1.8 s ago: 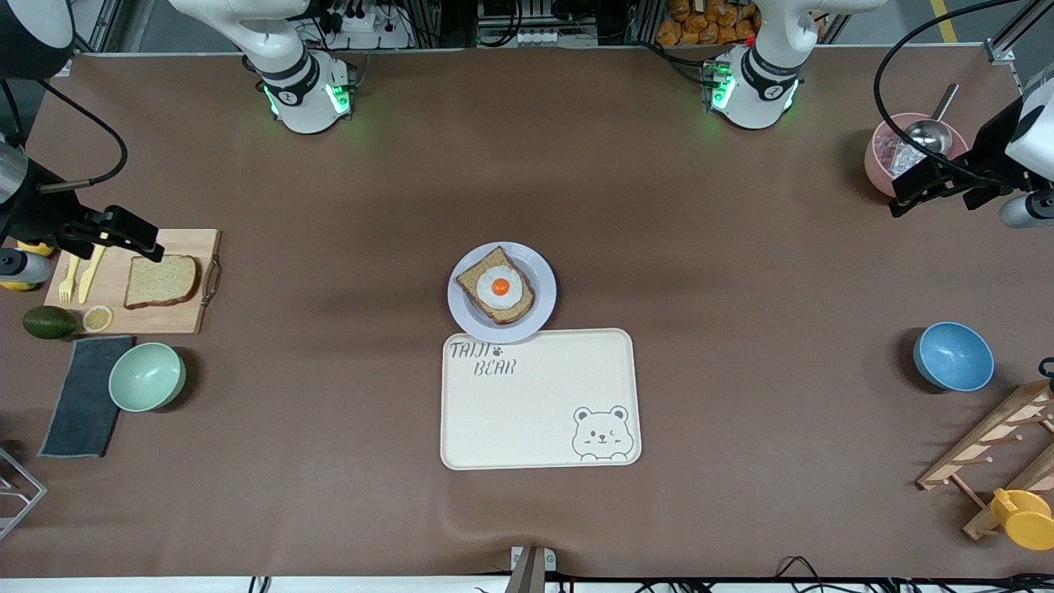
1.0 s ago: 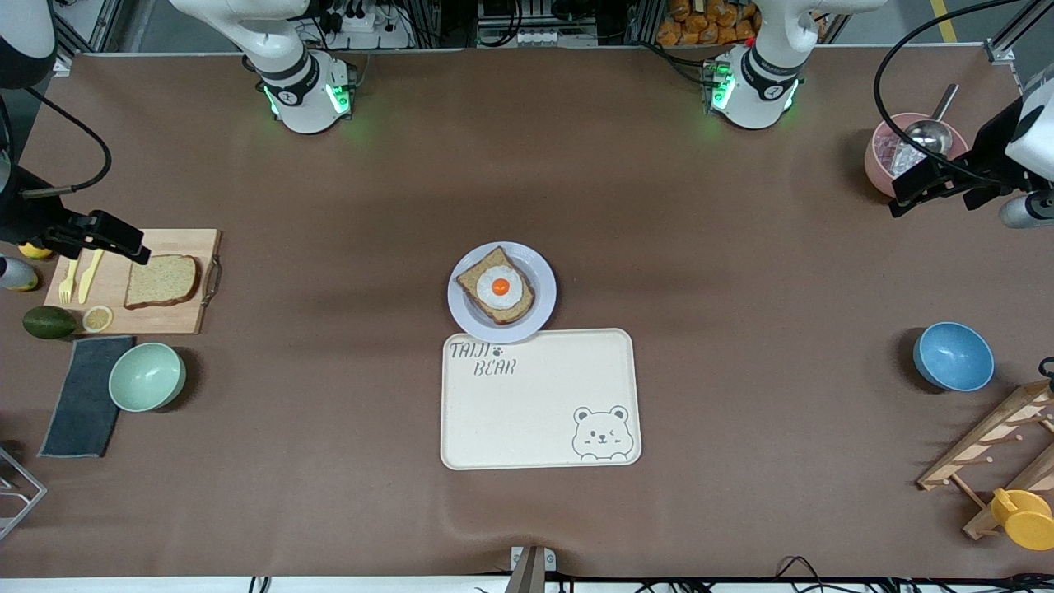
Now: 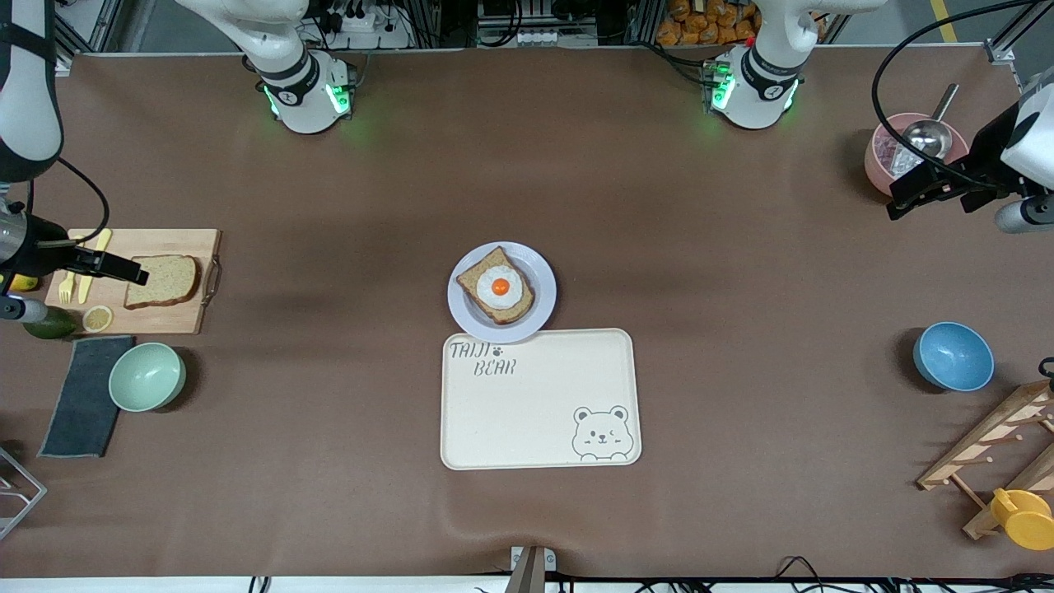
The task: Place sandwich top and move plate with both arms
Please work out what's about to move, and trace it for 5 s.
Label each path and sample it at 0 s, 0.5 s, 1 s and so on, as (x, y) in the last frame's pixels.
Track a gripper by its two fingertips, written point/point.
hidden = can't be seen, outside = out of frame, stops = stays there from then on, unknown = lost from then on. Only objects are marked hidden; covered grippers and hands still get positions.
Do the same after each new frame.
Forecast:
robot's left gripper: (893, 214)/(960, 207) (892, 214)/(960, 207) (892, 215)/(959, 208) (901, 220)/(969, 211) (897, 231)/(963, 223) (900, 233)/(967, 225) (901, 227)/(967, 219) (893, 224)/(959, 215) (885, 229)/(950, 221) (870, 226)/(936, 219) (886, 221)/(954, 215)
robot's right gripper: (91, 270)/(143, 279) (83, 273)/(129, 278) (81, 281)/(119, 280) (85, 286)/(117, 283) (101, 292)/(126, 288) (112, 291)/(133, 286) (117, 289)/(133, 286) (125, 287)/(137, 285) (133, 287)/(135, 286) (135, 288)/(137, 287) (141, 293)/(143, 293)

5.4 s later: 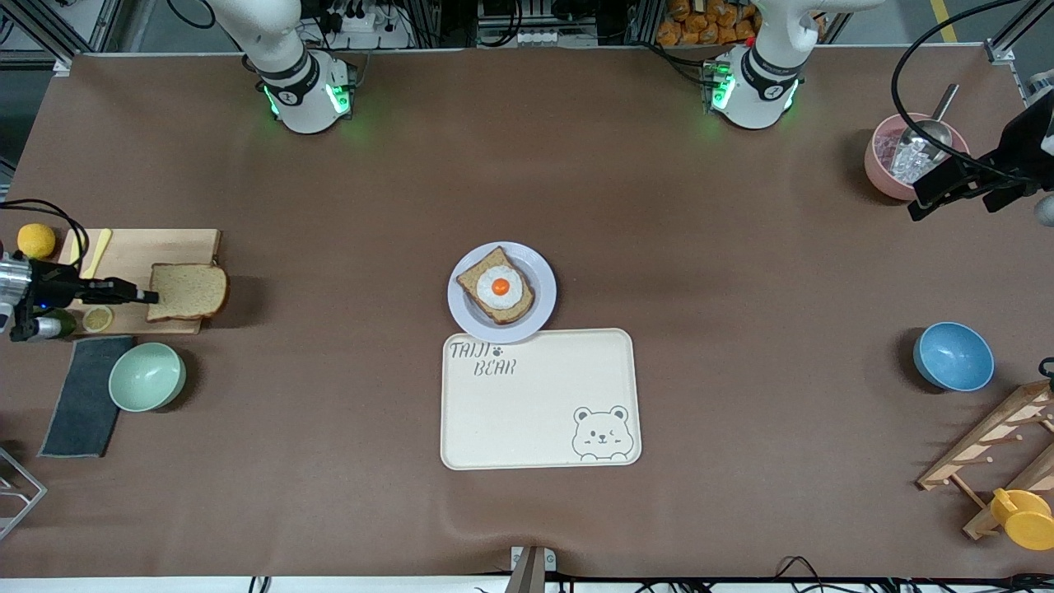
plain bread slice: (186, 292) (248, 311) (319, 310) (369, 298) (429, 294) (463, 290) (486, 287) (495, 286) stops
robot's left gripper: (914, 215)/(982, 207) (916, 215)/(984, 207) (907, 211)/(977, 205) (903, 203)/(973, 199) (896, 218)/(964, 213) (900, 219)/(968, 213) (910, 217)/(979, 211) (912, 217)/(981, 211) (913, 217)/(982, 211) (905, 226)/(973, 219) (878, 239)/(944, 236)
robot's right gripper: (155, 298)/(156, 298) (214, 321)/(215, 321) (286, 313)/(287, 313) (334, 300)/(336, 300) (399, 296)/(401, 296) (430, 289)/(432, 289) (460, 282)/(462, 283) (464, 282)/(466, 282) stops

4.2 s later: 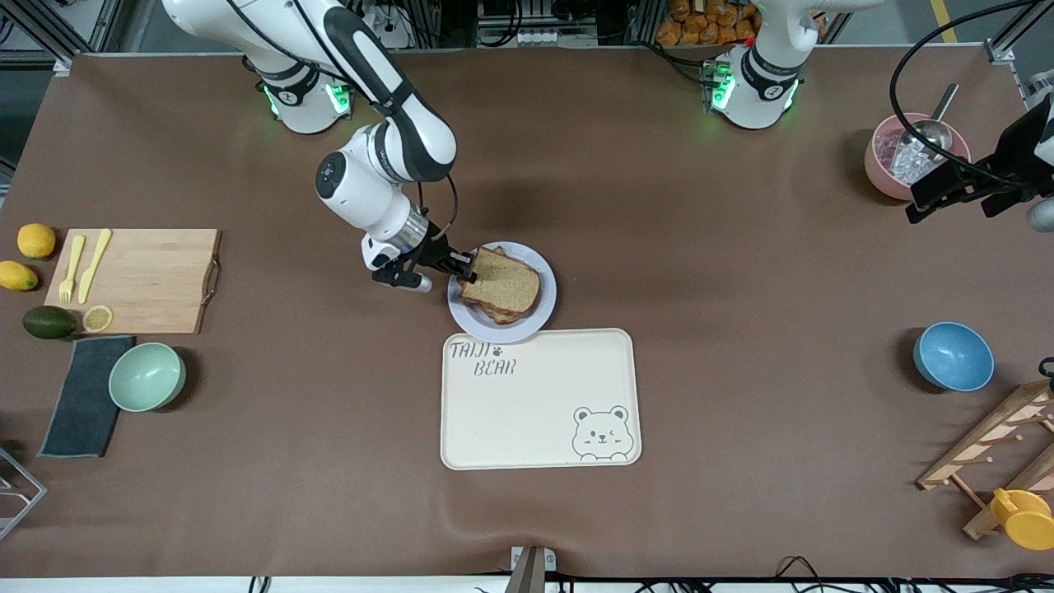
robot's left gripper: (912, 218)/(981, 211) (896, 232)/(963, 227) (866, 247)/(932, 244) (856, 253)/(920, 250) (834, 267)/(898, 267) (807, 290)/(866, 290) (777, 314)/(829, 314) (735, 323)/(774, 319) (709, 314)/(742, 312) (683, 307)/(710, 312) (635, 295)/(652, 304)
robot's right gripper: (471, 278)/(473, 278) (470, 279)/(472, 279) (467, 280)/(473, 281) (465, 281)/(474, 282) (461, 281)/(477, 284) (446, 282)/(465, 287) (421, 290)/(452, 297) (357, 310)/(387, 317) (278, 317)/(308, 318) (184, 300)/(230, 299) (129, 253)/(183, 257)

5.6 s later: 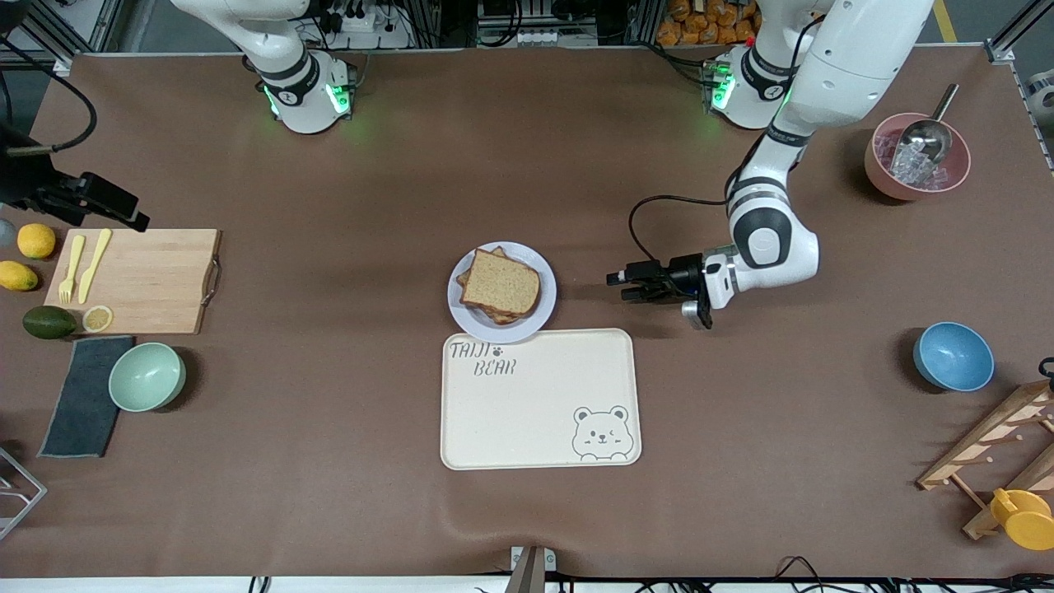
robot's left gripper: (608, 282)/(621, 295) (588, 281)/(598, 294) (575, 279)/(582, 288) (568, 282)/(574, 291) (563, 286)/(567, 292) (550, 287)/(554, 292) (549, 288)/(552, 293) (549, 290)/(551, 293) (549, 291)/(550, 293) (549, 292)/(549, 292) (542, 297)/(543, 298)

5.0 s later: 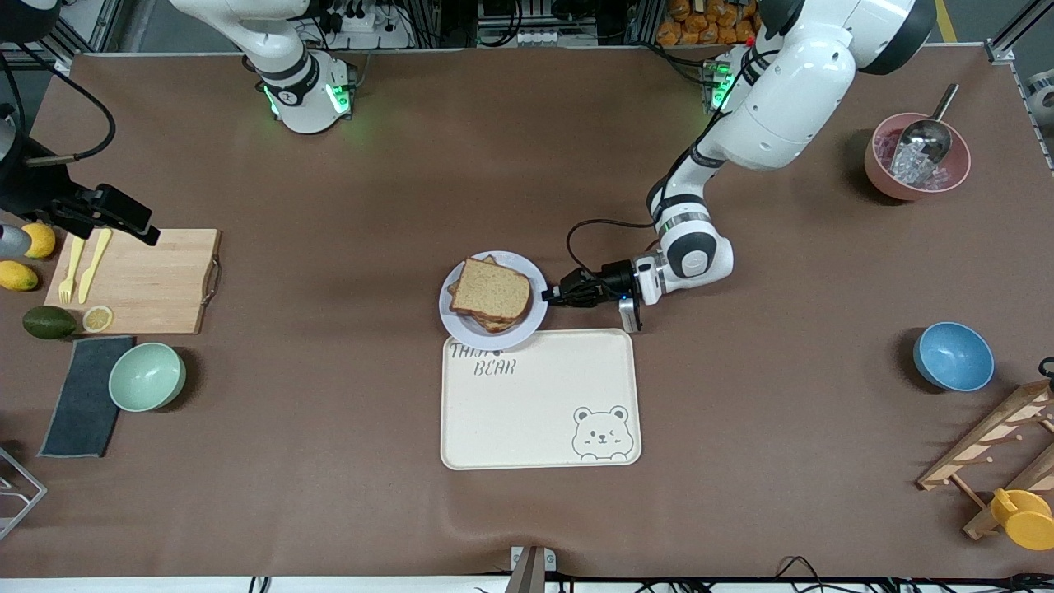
plain bread slice: (491, 292) (480, 299) (478, 305) (489, 332) (519, 364) (538, 381) (541, 384) stops
round pale plate: (492, 300) (484, 307) (480, 314) (491, 340) (520, 369) (539, 386) (542, 389) stops
toast with fried egg: (489, 295) (479, 302) (475, 309) (484, 335) (514, 364) (533, 380) (536, 384) stops
robot's left gripper: (542, 298)/(543, 298) (534, 300)/(534, 301) (534, 307)/(534, 307) (546, 329)/(546, 329) (579, 355)/(580, 355) (598, 374)/(598, 375) (599, 382)/(599, 383) (594, 380)/(595, 381) (603, 377)/(606, 380) (619, 379)/(627, 380) (639, 371)/(657, 371)

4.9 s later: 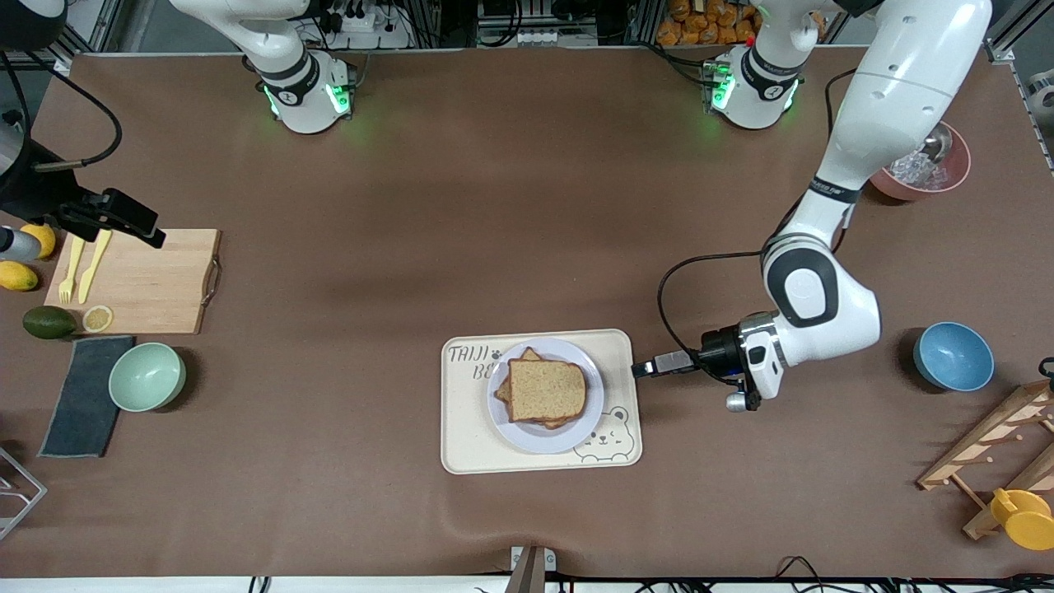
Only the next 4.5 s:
robot's left gripper: (635, 373)/(651, 372) (688, 363)/(721, 367) (786, 336)/(828, 345) (867, 311)/(931, 321) (902, 269)/(975, 276) (923, 242)/(1000, 242) (925, 224)/(1003, 221) (926, 224)/(1004, 221) (920, 222)/(994, 220) (908, 220)/(979, 220)

